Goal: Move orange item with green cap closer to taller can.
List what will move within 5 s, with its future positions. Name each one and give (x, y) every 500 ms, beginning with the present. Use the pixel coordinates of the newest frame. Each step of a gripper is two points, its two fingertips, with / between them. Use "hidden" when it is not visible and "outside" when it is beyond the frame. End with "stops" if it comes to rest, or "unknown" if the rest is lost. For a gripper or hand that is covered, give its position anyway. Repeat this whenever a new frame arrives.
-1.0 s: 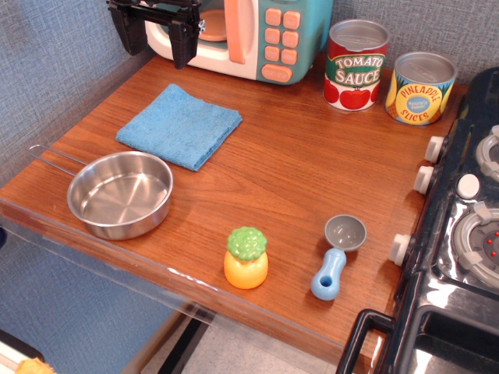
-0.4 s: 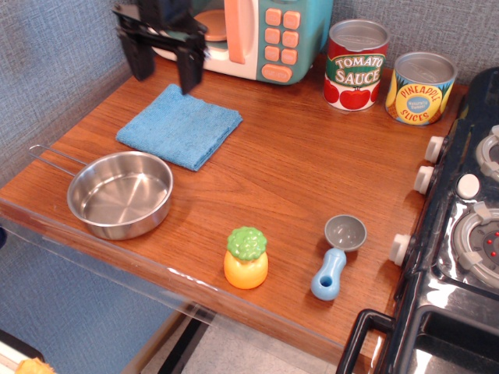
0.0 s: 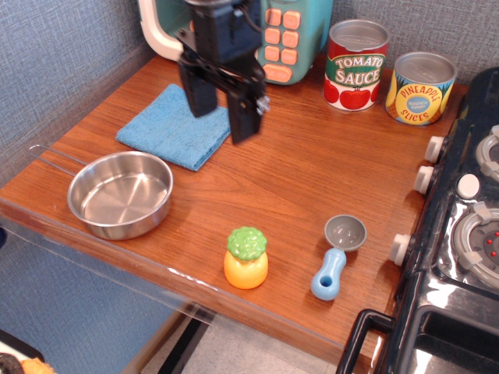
orange toy pineapple with green top: (246, 259) (246, 259) (246, 259) (246, 259) (248, 256) (284, 178) (310, 132) (303, 119) stops
black robot gripper: (203, 114)/(242, 141) (196, 196)/(237, 237) (206, 226)/(248, 270) (217, 238)/(251, 275) (222, 242)/(253, 272) (258, 169)/(290, 189) (286, 126)/(317, 141) (280, 113)/(313, 128) (267, 118)/(309, 136) (253, 101)/(298, 121) (222, 110)/(268, 134)

